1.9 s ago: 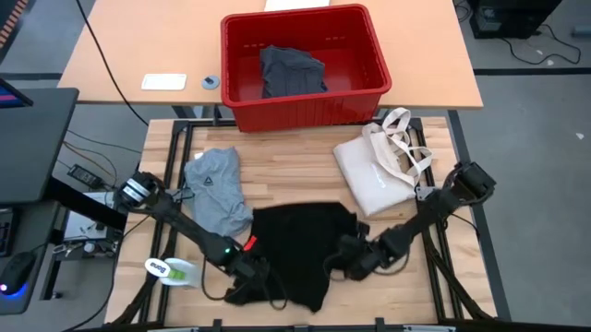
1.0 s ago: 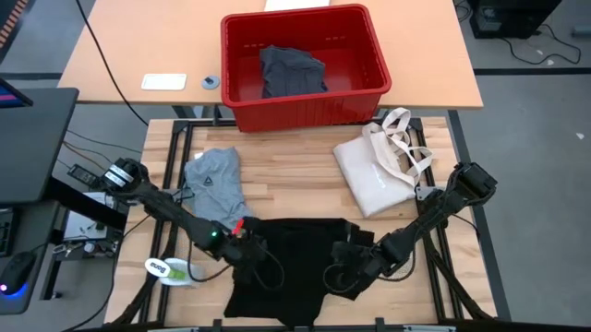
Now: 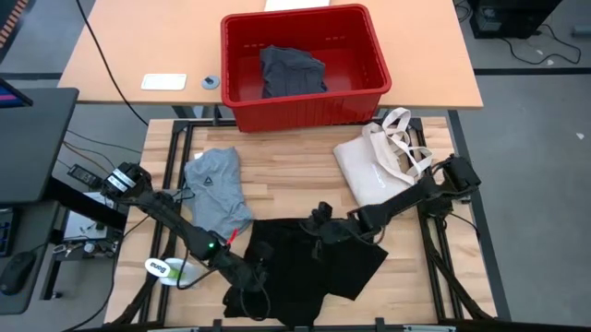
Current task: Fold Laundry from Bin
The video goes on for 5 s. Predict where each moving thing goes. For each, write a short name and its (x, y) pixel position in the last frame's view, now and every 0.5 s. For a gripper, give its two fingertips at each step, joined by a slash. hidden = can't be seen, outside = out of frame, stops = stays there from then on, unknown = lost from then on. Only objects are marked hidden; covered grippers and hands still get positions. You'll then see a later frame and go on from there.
robot's left gripper: (273, 280)/(270, 286) (271, 278)/(267, 284) (267, 282)/(263, 288) (264, 283)/(261, 289) (271, 267)/(268, 274) (276, 258)/(275, 265) (285, 226)/(284, 233) (274, 210)/(273, 216) stops
robot's right gripper: (300, 240)/(303, 225) (288, 244)/(289, 230) (285, 266)/(285, 265) (295, 328)/(294, 325) (303, 320)/(302, 316) (318, 295)/(316, 282) (339, 243)/(341, 231) (338, 222)/(339, 210) (334, 224)/(332, 213) stops

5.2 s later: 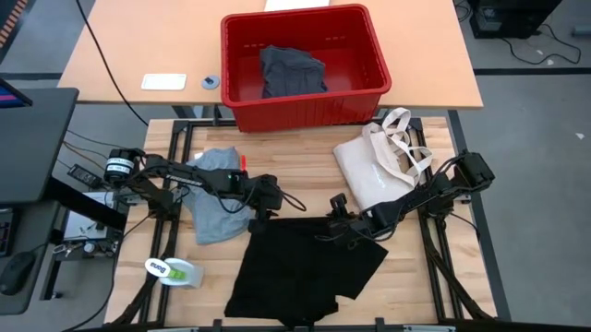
black shorts: (301, 267) (300, 265) (309, 250) (309, 250) (309, 250) (309, 250) (309, 250) (309, 250) (311, 245) (314, 240) (314, 240)
robot's right gripper: (330, 223)/(328, 215) (326, 217)/(326, 217) (339, 195)/(339, 195) (334, 202)/(334, 196) (334, 204)/(330, 194) (332, 212)/(327, 203) (335, 206)/(330, 198) (335, 203)/(334, 201) (331, 184)/(331, 184) (339, 184)/(339, 182) (339, 187)/(338, 176)

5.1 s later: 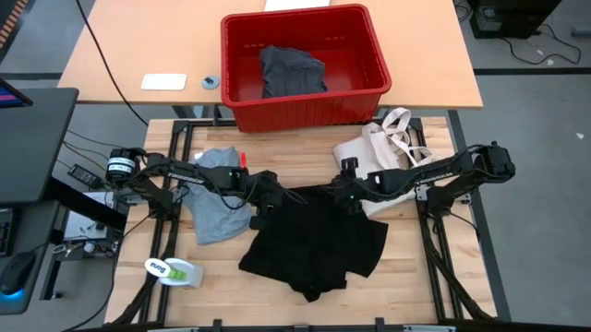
robot's left gripper: (279, 206)/(278, 212) (279, 206)/(278, 211) (277, 206)/(276, 212) (277, 206)/(276, 212) (283, 206)/(281, 212) (297, 209)/(295, 215) (301, 203)/(298, 208) (302, 199)/(300, 204) (303, 207)/(303, 208) (287, 228)/(287, 228) (274, 236)/(274, 236)
robot's right gripper: (338, 187)/(337, 176) (335, 191)/(330, 182) (331, 188)/(330, 187) (326, 190)/(326, 189) (330, 194)/(330, 194) (322, 202)/(322, 201) (320, 200)/(320, 199) (319, 202)/(319, 201) (319, 201)/(320, 201) (331, 185)/(331, 184) (331, 192)/(331, 187)

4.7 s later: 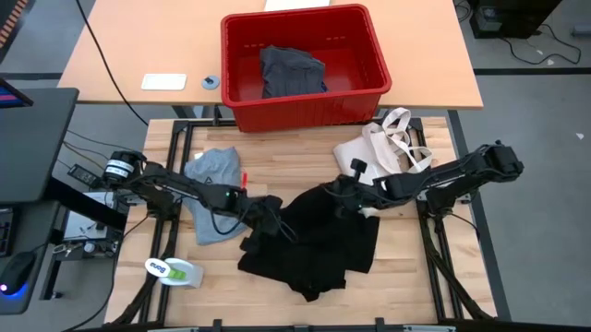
black shorts: (311, 242) (310, 242) (309, 240) (309, 240) (309, 240) (307, 239) (305, 234) (302, 217) stops
robot's left gripper: (277, 235)/(277, 235) (274, 235)/(274, 235) (275, 225)/(274, 226) (276, 224)/(275, 225) (276, 224)/(276, 225) (269, 224)/(269, 225) (270, 221)/(270, 222) (276, 187)/(276, 187) (284, 204)/(284, 204) (285, 202)/(285, 202) (283, 199)/(282, 200)
robot's right gripper: (333, 183)/(333, 182) (333, 182)/(335, 172) (343, 199)/(343, 187) (322, 205)/(319, 194) (319, 198)/(318, 193) (311, 183)/(312, 183) (307, 160)/(307, 159) (306, 146)/(306, 145) (314, 139)/(320, 131) (314, 142)/(320, 133) (321, 148)/(327, 137)

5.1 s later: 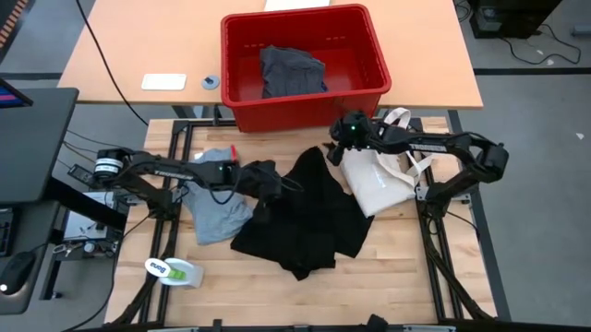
robot's left gripper: (283, 197)/(283, 198) (283, 194)/(283, 194) (279, 200)/(279, 200) (279, 204)/(279, 205) (279, 204)/(278, 205) (281, 191)/(281, 192) (280, 183)/(280, 184) (276, 175)/(276, 176) stops
robot's right gripper: (323, 145)/(329, 134) (319, 162)/(323, 151) (307, 180)/(309, 166) (291, 185)/(290, 174) (288, 189)/(287, 186) (293, 172)/(293, 172) (299, 145)/(299, 145) (303, 140)/(303, 139) (307, 138)/(308, 134) (309, 172)/(310, 164) (305, 186)/(307, 177)

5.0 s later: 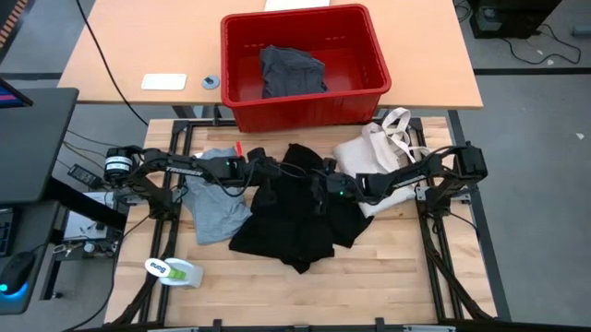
robot's left gripper: (276, 176)/(277, 177) (278, 175)/(278, 176) (278, 177)/(279, 178) (278, 176)/(279, 177) (278, 178)/(278, 178) (276, 165)/(277, 173) (283, 199)/(282, 211) (291, 210)/(288, 228) (287, 241)/(285, 245) (279, 262)/(279, 262) (284, 239)/(284, 239)
robot's right gripper: (305, 186)/(306, 178) (306, 188)/(307, 180) (310, 176)/(310, 174) (337, 174)/(339, 173) (335, 168)/(338, 164) (331, 166)/(336, 159) (323, 197)/(326, 189) (324, 216)/(328, 207) (319, 229)/(323, 220) (314, 252)/(317, 241) (307, 273)/(312, 263)

